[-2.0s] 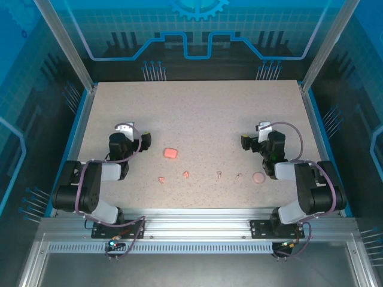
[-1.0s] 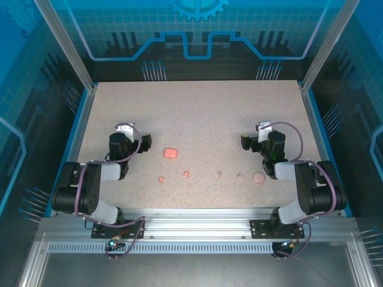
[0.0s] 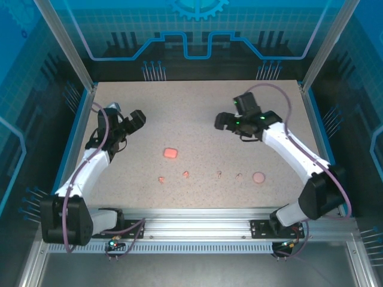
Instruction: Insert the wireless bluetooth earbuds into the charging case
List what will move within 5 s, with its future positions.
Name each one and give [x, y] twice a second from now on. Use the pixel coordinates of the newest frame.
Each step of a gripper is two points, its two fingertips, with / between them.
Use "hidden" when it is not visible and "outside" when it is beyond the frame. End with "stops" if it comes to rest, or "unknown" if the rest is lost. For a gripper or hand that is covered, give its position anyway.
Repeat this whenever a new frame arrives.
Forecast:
pink earbud charging case: [171, 153] [171, 153] [171, 153] [170, 154] [169, 156] [171, 156] [180, 153] [189, 149] [193, 147] stops
robot's left gripper: [124, 126]/[140, 115] [122, 131]/[135, 116] [118, 138]/[129, 121] [119, 138]/[129, 120] [120, 138]/[130, 120] [121, 137]/[130, 120] [122, 137]/[132, 120] [131, 136]/[141, 119] [138, 137]/[148, 121] [139, 137]/[150, 121] [141, 138]/[152, 122]
robot's right gripper: [220, 123]/[239, 128] [169, 146]/[189, 150] [162, 147]/[179, 150] [162, 150]/[177, 153] [162, 152]/[178, 155] [165, 154]/[179, 158] [172, 156]/[184, 157] [187, 148]/[200, 147] stops

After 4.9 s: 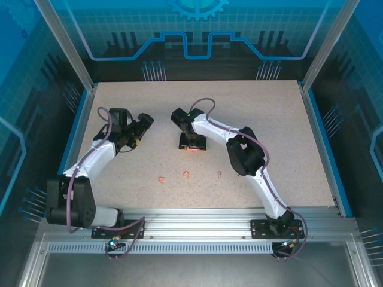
pink earbud charging case: [193, 147] [193, 147] [193, 146] [193, 146] [193, 146] [193, 146] [189, 134] [184, 130] [182, 130] stops
robot's left gripper: [140, 138]/[151, 122] [142, 137]/[153, 122] [143, 138]/[155, 123] [143, 138]/[154, 123] [143, 140]/[155, 125] [143, 139]/[154, 125] [160, 141]/[171, 132] [173, 140]/[179, 135] [178, 134]/[182, 131] [179, 134]/[183, 131] [180, 133]/[181, 132]
robot's right gripper: [187, 149]/[200, 149] [187, 147]/[201, 148] [187, 146]/[201, 149] [187, 147]/[200, 150] [187, 147]/[200, 150] [189, 145]/[199, 148] [185, 126]/[195, 132] [179, 126]/[188, 134] [176, 127]/[185, 134] [176, 127]/[184, 135] [173, 124]/[186, 135]

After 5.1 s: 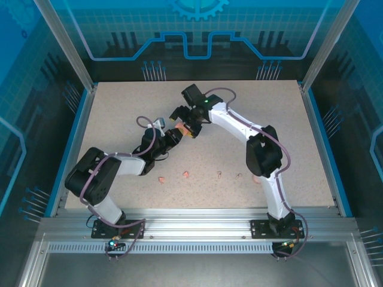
pink earbud charging case: [181, 129] [194, 128] [239, 135] [239, 135] [235, 135] [225, 133] stops
robot's left gripper: [180, 133]/[181, 132] [184, 131]/[185, 131] [183, 137]/[186, 136] [177, 138]/[190, 134] [178, 134]/[191, 129] [177, 134]/[190, 128] [172, 131]/[185, 123] [171, 127]/[185, 118] stops
robot's right gripper: [174, 121]/[187, 133] [202, 116]/[217, 125] [208, 123]/[223, 129] [237, 124]/[252, 133] [226, 125]/[239, 134] [210, 122]/[225, 128] [220, 125]/[233, 135] [217, 127]/[229, 138] [218, 130]/[229, 140] stops

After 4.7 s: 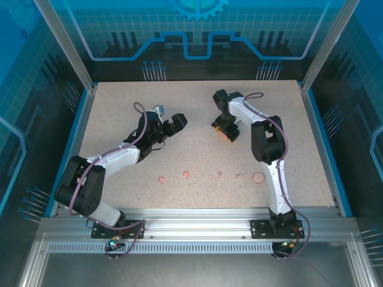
pink earbud charging case: [224, 134] [224, 134] [215, 134] [199, 131] [192, 130] [190, 130] [190, 130] [192, 130] [196, 129] [199, 129] [200, 130]
robot's left gripper: [172, 127]/[185, 119] [173, 127]/[186, 119] [175, 139]/[187, 132] [177, 143]/[188, 137] [182, 137]/[189, 133] [186, 132]/[191, 129] [187, 131]/[191, 129] [188, 130]/[191, 129] [190, 134]/[192, 133] [197, 127]/[199, 127] [198, 131]/[199, 130]
robot's right gripper: [219, 131]/[229, 140] [221, 132]/[229, 138] [212, 133]/[221, 139] [191, 126]/[199, 133] [187, 127]/[195, 135] [185, 127]/[193, 135] [185, 127]/[192, 135] [184, 125]/[193, 134] [206, 105]/[218, 118] [215, 126]/[226, 133] [201, 125]/[210, 127]

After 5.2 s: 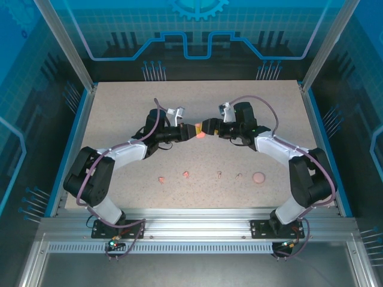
pink earbud charging case: [200, 130] [199, 129] [199, 128] [199, 126] [198, 126] [199, 123] [200, 115] [198, 123] [196, 125] stops
robot's left gripper: [197, 131]/[199, 131] [197, 130]/[198, 130] [197, 129]/[199, 129] [197, 127]/[199, 127] [196, 127]/[198, 126] [192, 127]/[200, 125] [182, 116]/[193, 114] [185, 125]/[196, 124] [189, 129]/[196, 128] [191, 129]/[196, 128] [193, 130]/[196, 129]
robot's right gripper: [201, 127]/[210, 129] [209, 132]/[218, 136] [208, 130]/[213, 133] [203, 129]/[207, 131] [202, 129]/[202, 129] [203, 127]/[203, 127] [206, 118]/[206, 118] [204, 124]/[204, 124] stops

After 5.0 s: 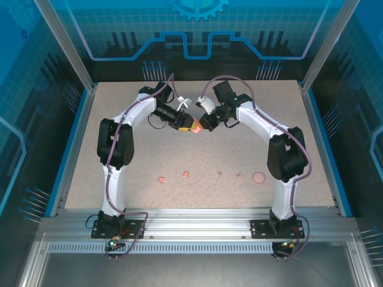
pink earbud charging case: [196, 126] [196, 126] [196, 127] [196, 128] [191, 124] [174, 112] [157, 97] [154, 93] [152, 91] stops
robot's left gripper: [193, 130]/[196, 129] [193, 130]/[196, 129] [194, 130]/[196, 129] [194, 129]/[196, 129] [189, 130]/[191, 130] [174, 117]/[177, 118] [158, 101]/[162, 103] [154, 95]/[158, 97] stops
robot's right gripper: [201, 125]/[201, 125] [201, 125]/[201, 125] [201, 125]/[201, 125] [200, 123]/[202, 121] [217, 106]/[227, 103] [205, 137]/[218, 136] [192, 162]/[204, 157] [183, 172]/[193, 164] [182, 173]/[192, 166] [183, 175]/[191, 170] [182, 174]/[190, 169]

